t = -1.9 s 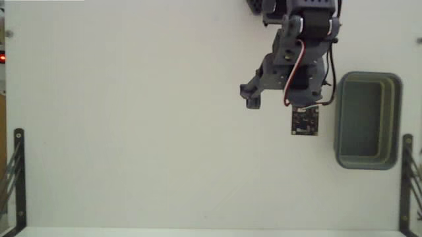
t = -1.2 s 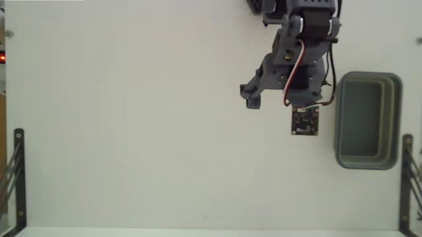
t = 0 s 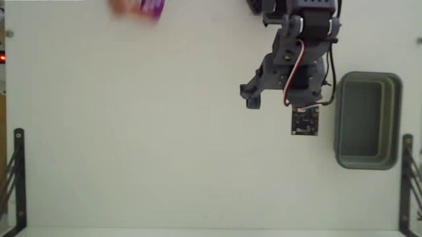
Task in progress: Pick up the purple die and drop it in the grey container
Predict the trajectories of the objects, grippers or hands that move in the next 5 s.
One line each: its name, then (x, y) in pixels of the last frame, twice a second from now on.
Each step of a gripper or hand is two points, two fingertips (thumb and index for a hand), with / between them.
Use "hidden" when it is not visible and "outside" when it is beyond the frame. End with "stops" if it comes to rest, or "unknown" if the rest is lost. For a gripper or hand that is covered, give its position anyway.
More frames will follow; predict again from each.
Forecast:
purple die: (152, 5) (233, 99) (284, 155) (289, 155) stops
human hand: (157, 0)/(152, 19) (238, 89)/(233, 113) (291, 142)/(286, 169) (278, 140)/(271, 186) outside outside outside outside outside outside outside

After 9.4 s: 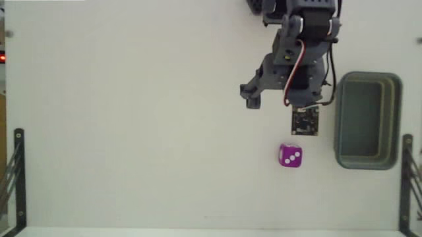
gripper: (286, 95)/(285, 41) (286, 95)/(285, 41) (297, 95)/(290, 41) (298, 94)/(291, 41) (298, 101)/(290, 47) (296, 113)/(290, 59) (296, 128)/(290, 74) (296, 140)/(290, 86) (296, 152)/(290, 97) (298, 154)/(291, 100) (305, 153)/(295, 99)

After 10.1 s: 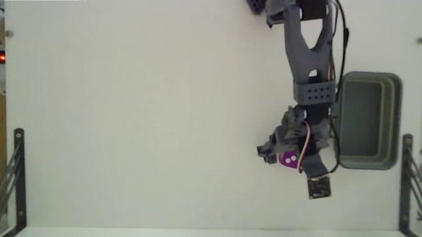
gripper: (299, 151)/(291, 100) (300, 152)/(291, 101) (300, 152)/(291, 101) (299, 152)/(291, 103) (299, 152)/(291, 105) (299, 152)/(291, 107) (299, 152)/(291, 110) (299, 153)/(292, 112) (298, 153)/(292, 115) (299, 153)/(292, 117) (299, 153)/(293, 119)

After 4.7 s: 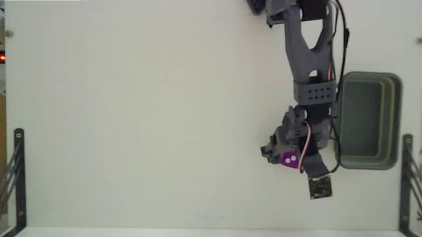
gripper: (299, 153)/(293, 118) (299, 153)/(293, 120) (300, 153)/(294, 122) (299, 153)/(294, 125) (299, 153)/(295, 127) (299, 153)/(295, 128) (299, 154)/(295, 130) (299, 154)/(295, 131) (299, 153)/(295, 130) (299, 151)/(296, 128) (302, 155)/(298, 131)

